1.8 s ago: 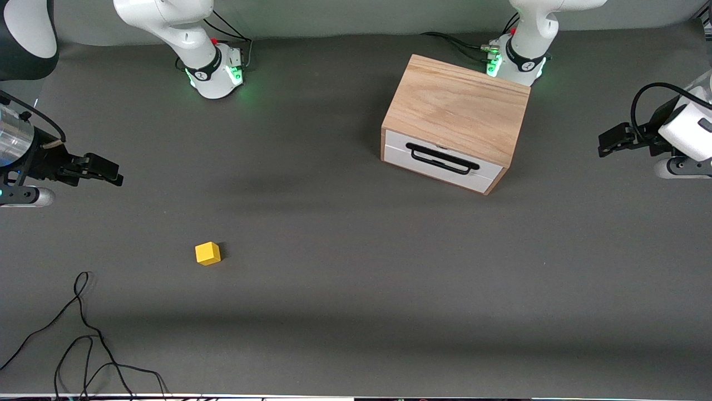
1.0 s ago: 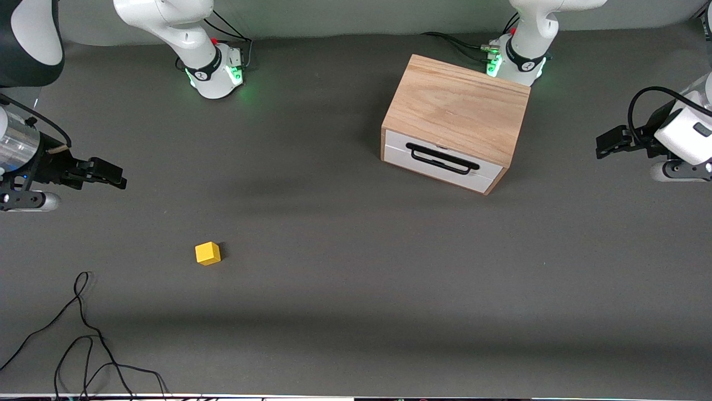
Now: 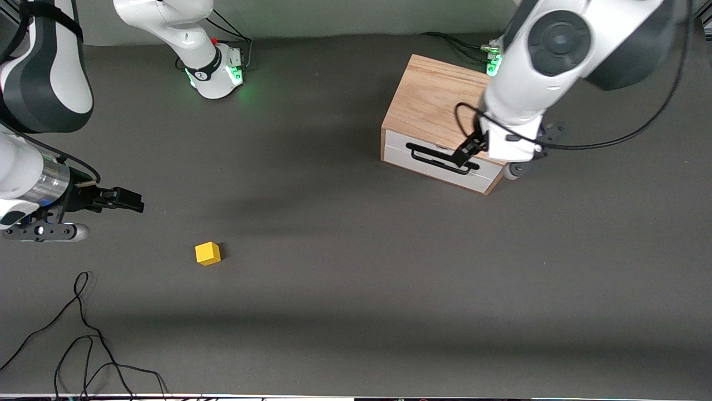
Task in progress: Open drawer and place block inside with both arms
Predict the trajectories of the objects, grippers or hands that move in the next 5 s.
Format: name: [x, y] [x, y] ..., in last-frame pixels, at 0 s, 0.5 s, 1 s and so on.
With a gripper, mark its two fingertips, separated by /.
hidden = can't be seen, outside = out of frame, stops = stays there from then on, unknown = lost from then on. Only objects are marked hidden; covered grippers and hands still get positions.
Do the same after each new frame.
white-fronted wooden drawer: [449, 126] [449, 126] [449, 126] [449, 126] [449, 126] [449, 126] [448, 133] [444, 146] [441, 157] [439, 167] [436, 178]
robot's left gripper: [461, 160]/[491, 132] [432, 158]/[451, 125] [431, 178]/[447, 147] [433, 188]/[446, 158] [432, 191]/[443, 162] [431, 194]/[442, 165] [427, 204]/[439, 175] [422, 219]/[434, 189] [417, 232]/[429, 203] [415, 242]/[427, 213] [411, 259]/[424, 230]
robot's right gripper: [103, 208]/[141, 208] [105, 211]/[143, 211] [115, 212]/[154, 210] [114, 214]/[152, 213] [114, 215]/[152, 214] [119, 215]/[157, 213] [117, 215]/[156, 214] [116, 215]/[155, 214] [117, 216]/[156, 214] [120, 221]/[158, 220] [164, 251]/[197, 247]

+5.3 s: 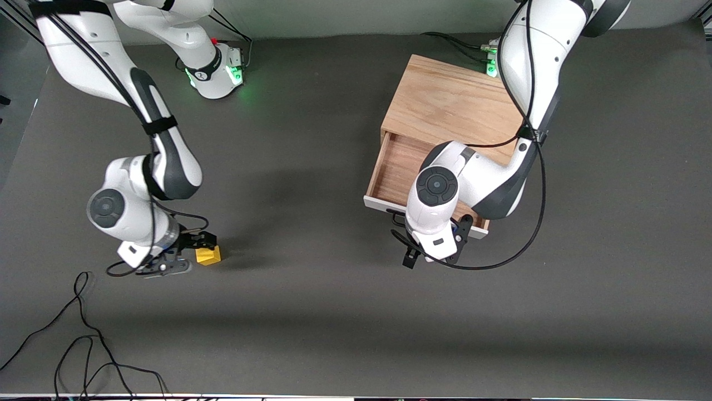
yellow block: [208, 253] [208, 253] [209, 253] [214, 249] [226, 238] [238, 227] [275, 213] [368, 190] [412, 177] stops
robot's left gripper: [411, 260]/[424, 231] [406, 265]/[420, 233] [436, 237]/[460, 204] [531, 217]/[565, 188] [606, 195]/[652, 181] [610, 188]/[657, 183] [606, 178]/[655, 177] [605, 175]/[653, 175] stops
robot's right gripper: [180, 251]/[211, 247] [196, 252]/[224, 245] [196, 253]/[225, 246] [195, 254]/[224, 246] [201, 255]/[218, 250] [202, 249]/[220, 245] [270, 197]/[292, 199] [377, 172]/[398, 176] [407, 174]/[426, 178] [411, 168]/[428, 173] [406, 171]/[428, 178]

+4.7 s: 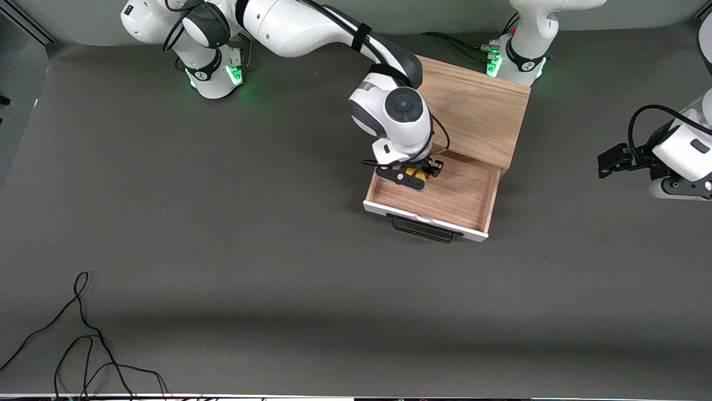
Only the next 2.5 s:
robot's right gripper: [409, 169]/[426, 175] [405, 167]/[436, 176] [364, 171]/[400, 180] [217, 199]/[255, 208] [110, 188]/[144, 197] [75, 182]/[112, 187]

